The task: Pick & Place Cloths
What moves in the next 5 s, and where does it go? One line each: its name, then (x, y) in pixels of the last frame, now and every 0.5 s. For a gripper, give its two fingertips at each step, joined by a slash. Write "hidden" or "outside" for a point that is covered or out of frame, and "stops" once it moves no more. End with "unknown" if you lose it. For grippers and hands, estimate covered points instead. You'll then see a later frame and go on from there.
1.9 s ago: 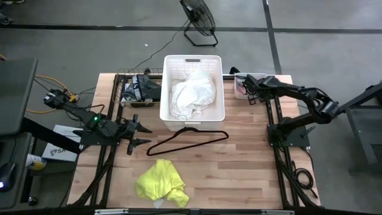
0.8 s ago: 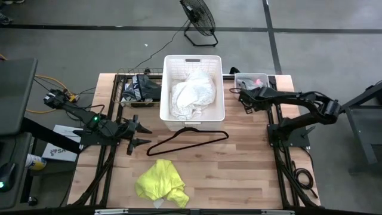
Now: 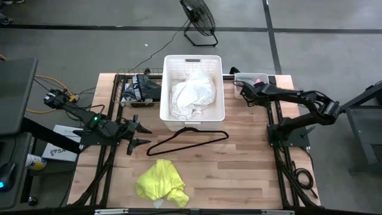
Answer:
robot's right gripper: (263, 98)/(270, 96) (266, 97)/(272, 96) (268, 97)/(268, 97) (264, 97)/(264, 97) (256, 89)/(256, 89) (249, 85)/(249, 85) (251, 88)/(251, 88) (250, 88)/(252, 88) (249, 84)/(255, 83) stops

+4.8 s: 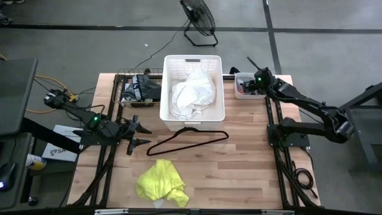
robot's right gripper: (250, 83)/(257, 83) (257, 85)/(257, 85) (255, 86)/(255, 86) (253, 87)/(253, 87) (254, 84)/(254, 84) (238, 95)/(238, 95) (225, 119)/(225, 119) (228, 127)/(228, 127) (230, 128)/(230, 128) (232, 130)/(232, 130) (234, 131)/(234, 131)

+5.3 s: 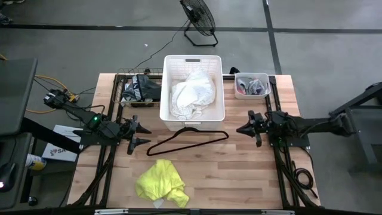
yellow cloth: (162, 183) (162, 183) (162, 183) (162, 183) (162, 183) (162, 183) (162, 183) (162, 185) (167, 174) (176, 155) (184, 135)
robot's left gripper: (151, 133)/(151, 141) (151, 133)/(151, 141) (153, 133)/(153, 140) (157, 148)/(155, 155) (153, 159)/(153, 166) (154, 163)/(156, 171) (155, 168)/(157, 178) (156, 172)/(157, 177) (155, 179)/(155, 180) (157, 164)/(157, 166) (172, 134)/(172, 136)

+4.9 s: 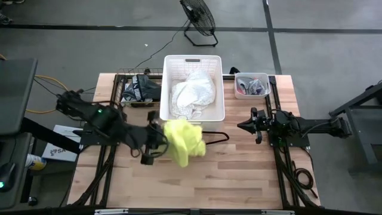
yellow cloth: (183, 140) (186, 112) (189, 84) (194, 74) (193, 78) stops
robot's left gripper: (170, 142)/(170, 144) (173, 102)/(174, 104) (179, 73)/(180, 75) (188, 66)/(189, 67) (192, 71)/(192, 72) (193, 80)/(194, 81) (193, 82)/(194, 84) (191, 77)/(194, 85) (189, 69)/(193, 79) (189, 73)/(191, 80) (176, 75)/(176, 75)

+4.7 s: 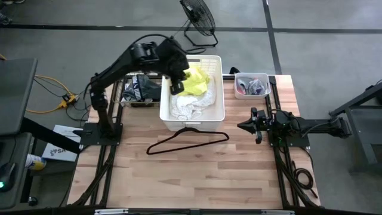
robot's left gripper: (186, 75)/(187, 79) (168, 73)/(168, 73) (156, 90)/(156, 90) (140, 107)/(140, 107) (137, 112)/(137, 112) (146, 114)/(146, 114) (149, 118)/(149, 118) (149, 122)/(149, 122) (150, 123)/(150, 123) (153, 123)/(153, 123) (153, 124)/(153, 124)

